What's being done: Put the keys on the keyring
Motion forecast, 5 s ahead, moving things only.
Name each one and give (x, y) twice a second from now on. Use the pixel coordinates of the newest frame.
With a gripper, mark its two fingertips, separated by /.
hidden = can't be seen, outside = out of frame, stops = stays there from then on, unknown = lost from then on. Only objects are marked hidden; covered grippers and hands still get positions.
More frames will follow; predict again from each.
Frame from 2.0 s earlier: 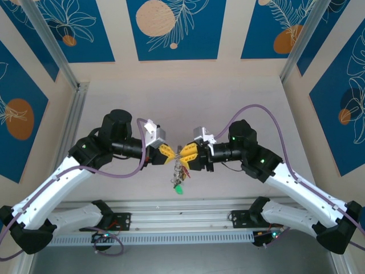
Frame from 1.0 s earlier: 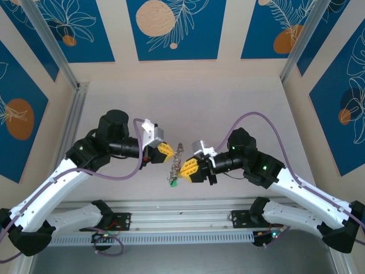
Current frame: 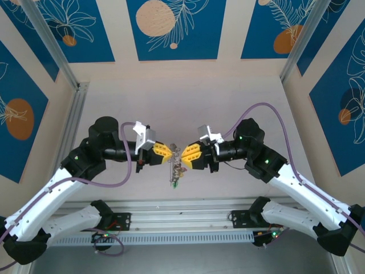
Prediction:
robot's left gripper: (171, 154)/(171, 155) (172, 154)/(172, 154) (172, 153)/(172, 153) (172, 153)/(172, 154) (171, 154)/(171, 154) (171, 155)/(171, 155) (171, 155)/(171, 155) (171, 155)/(171, 155) (171, 155)/(171, 155) (172, 154)/(172, 154) (170, 145)/(172, 155)
robot's right gripper: (182, 160)/(181, 156) (176, 164)/(176, 161) (184, 163)/(184, 157) (182, 155)/(183, 150) (180, 158)/(180, 154) (178, 156)/(177, 152) (177, 155)/(177, 151) (177, 155)/(176, 149) (177, 153)/(176, 151) (176, 154)/(176, 154) (175, 150)/(175, 150)

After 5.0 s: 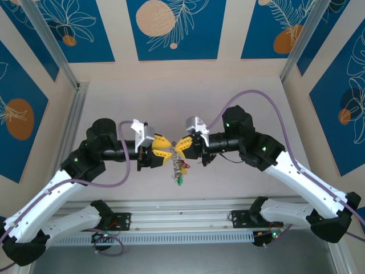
large metal keyring with tagged keys: (177, 162) (173, 166) (170, 169) (170, 168) (172, 167) (175, 166) stops
robot's left gripper: (171, 146)/(172, 155) (167, 147)/(168, 156) (166, 152)/(167, 159) (167, 157)/(167, 159) (167, 158)/(167, 158) (169, 155)/(169, 156) (171, 154)/(171, 154) stops
robot's right gripper: (176, 150)/(176, 150) (172, 156)/(172, 156) (170, 159)/(170, 159) (170, 159)/(170, 159) (170, 163)/(170, 153) (180, 159)/(180, 152) (180, 159)/(179, 153) (179, 157)/(178, 151) (180, 155)/(180, 150) (180, 159)/(180, 154) (176, 155)/(176, 155)

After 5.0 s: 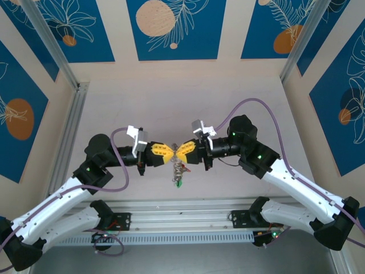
large metal keyring with tagged keys: (177, 165) (175, 165) (173, 168) (172, 170) (171, 173) (171, 173) (172, 173) (172, 172) (170, 172) (167, 175) (170, 173)
robot's left gripper: (173, 153)/(173, 153) (172, 151)/(172, 155) (171, 151)/(172, 158) (171, 154)/(172, 160) (173, 154)/(173, 161) (171, 155)/(171, 161) (171, 160)/(171, 160) (169, 161)/(169, 161) (167, 162)/(167, 162) stops
robot's right gripper: (176, 155)/(176, 155) (176, 156)/(176, 156) (176, 155)/(176, 155) (176, 159)/(176, 159) (174, 162)/(174, 162) (173, 162)/(173, 162) (173, 162)/(173, 162) (179, 166)/(178, 154) (183, 163)/(184, 153) (185, 166)/(186, 153) (195, 147)/(205, 137)

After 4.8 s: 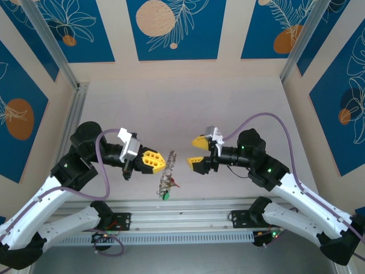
large metal keyring with tagged keys: (168, 175) (172, 170) (169, 168) (169, 167) (168, 166) (167, 166) (168, 166) (167, 164) stops
robot's left gripper: (165, 164)/(165, 165) (168, 157)/(168, 157) (164, 155)/(164, 155) (165, 155)/(165, 155) (165, 155)/(165, 155) (165, 155)/(165, 155) (165, 154)/(165, 155) (163, 152)/(163, 153) (161, 150)/(161, 151) stops
robot's right gripper: (187, 159)/(192, 143) (207, 148)/(219, 147) (207, 156)/(217, 157) (203, 153)/(211, 153) (203, 157)/(210, 157) (205, 159)/(212, 159) (206, 159)/(211, 159) (206, 160)/(210, 160) stops

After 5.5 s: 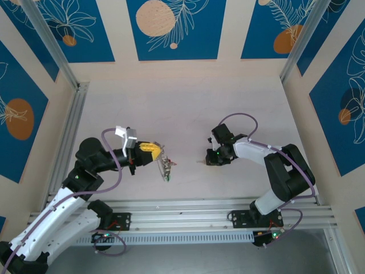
large metal keyring with tagged keys: (163, 162) (163, 161) (159, 159) (159, 166) (158, 170) stops
key with black tag: (206, 160) (203, 162) (194, 168) (180, 178) (171, 175) (165, 167) (165, 163) (164, 167) (164, 166) (163, 165) (161, 163)
robot's left gripper: (159, 149)/(159, 149) (159, 149)/(159, 149) (154, 146)/(154, 146) (156, 151)/(157, 152) (156, 158)/(156, 158) (157, 161)/(157, 161) (159, 162)/(159, 162) (158, 161)/(158, 161) (158, 161)/(158, 161) (157, 160)/(157, 160) (155, 159)/(155, 160)
robot's right gripper: (208, 163)/(210, 163) (203, 161)/(203, 161) (198, 167)/(198, 167) (183, 180)/(183, 180) (172, 167)/(172, 167) (167, 164)/(167, 164) (165, 161)/(165, 161) (164, 165)/(164, 165) (165, 163)/(165, 163) (164, 162)/(164, 162) (164, 163)/(165, 159)

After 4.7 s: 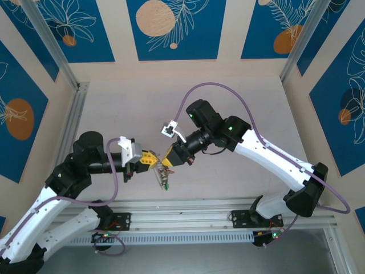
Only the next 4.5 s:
robot's left gripper: (156, 160)/(156, 160) (154, 159)/(154, 159) (159, 161)/(159, 162) (161, 162)/(161, 162) (161, 163)/(161, 164) (161, 164)/(161, 164) (162, 163)/(162, 163) (164, 162)/(164, 162) stops
robot's right gripper: (164, 163)/(164, 163) (169, 161)/(170, 157) (173, 166)/(172, 160) (166, 163)/(165, 158) (164, 167)/(163, 161) (164, 167)/(163, 160) (166, 168)/(165, 160) (166, 169)/(165, 163) (166, 168)/(165, 162) (167, 165)/(167, 163)

